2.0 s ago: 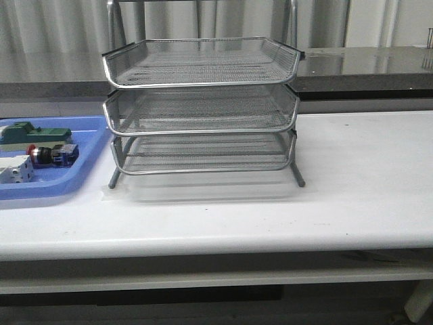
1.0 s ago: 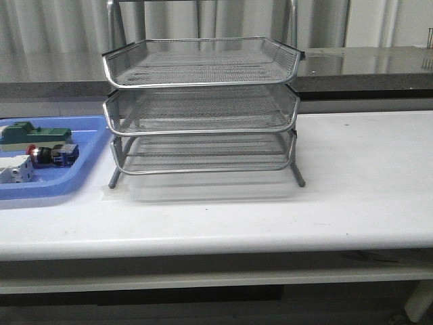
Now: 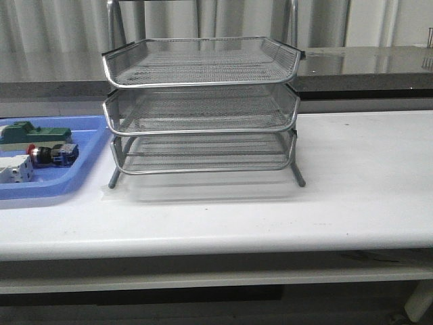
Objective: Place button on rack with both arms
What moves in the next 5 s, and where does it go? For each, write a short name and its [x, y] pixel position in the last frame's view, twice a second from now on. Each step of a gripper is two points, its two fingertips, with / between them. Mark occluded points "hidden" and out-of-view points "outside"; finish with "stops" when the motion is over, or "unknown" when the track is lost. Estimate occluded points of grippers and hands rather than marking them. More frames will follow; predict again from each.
silver wire mesh tray: [202, 110] [202, 110] [202, 110] [202, 110] [202, 110] [201, 110] [199, 109] [199, 110] [200, 118] [203, 131] [204, 138]
robot's right gripper: outside outside [424, 69]/outside [343, 96]/[376, 118] [293, 101]/[320, 120] [273, 112]/[297, 129] [281, 117]/[288, 122] [281, 120]/[288, 125] [296, 136]/[304, 141] [323, 163]/[332, 168] [333, 173]/[345, 180]

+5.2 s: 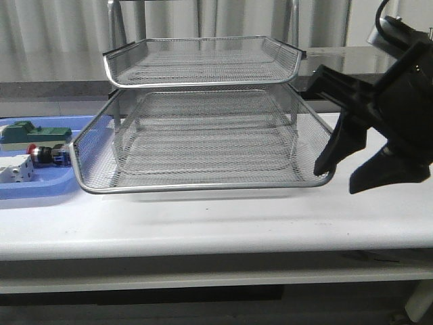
robot's right gripper: [328, 173]/[357, 189] [336, 136]/[375, 157] [411, 79]/outside outside outside outside stops

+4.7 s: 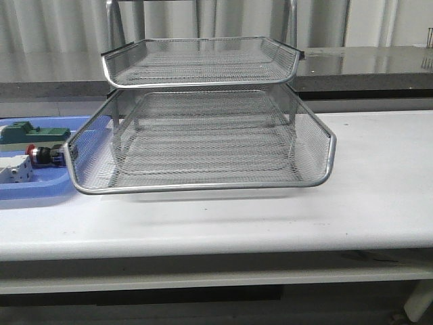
robot's left gripper: outside outside outside outside outside [10, 72]/[32, 90] [32, 102]/[48, 121] [39, 130]/[54, 148] [40, 129]/[55, 148] [42, 134]/[56, 153] [45, 139]/[53, 149]

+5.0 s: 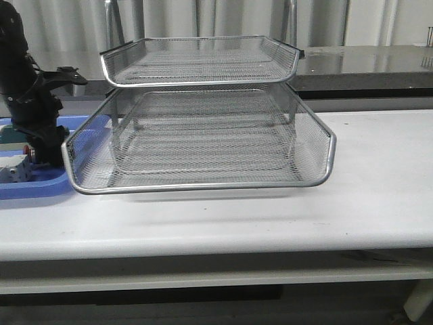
red push button switch: [50, 156] [45, 142] [25, 90] [24, 14] [131, 1] [186, 52] [206, 97] [205, 115] [205, 127] [205, 135] [204, 135]
robot's left gripper: [45, 139]/[53, 149] [41, 126]/[48, 134] [11, 70]/[20, 77] outside outside [192, 9]/[204, 15] [209, 70]/[221, 78] [204, 88]/[216, 96] [203, 87]/[217, 98] [203, 87]/[218, 98] [192, 22]/[209, 30]

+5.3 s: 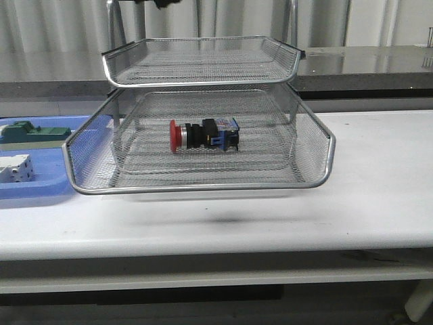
robot's right gripper: outside outside outside outside outside outside outside outside outside outside [288, 201]/[288, 201]

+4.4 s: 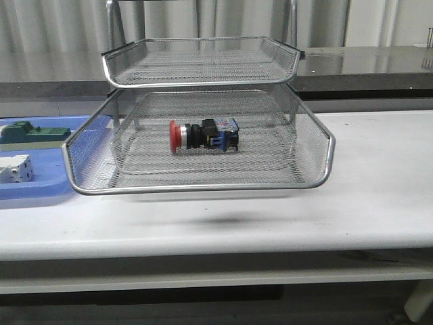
red push button switch: [204, 135] [204, 133] [204, 131] [205, 125] [208, 108] [207, 101] stops
silver wire mesh tray: [200, 140] [199, 138] [199, 135] [200, 129] [202, 115] [202, 108] stops
robot's right gripper: outside [309, 184]/[309, 184] [252, 241]/[252, 241] [223, 205]/[223, 205] [236, 168]/[236, 168] [238, 149]/[238, 149] [247, 131]/[247, 131] [348, 74]/[348, 74] outside outside outside

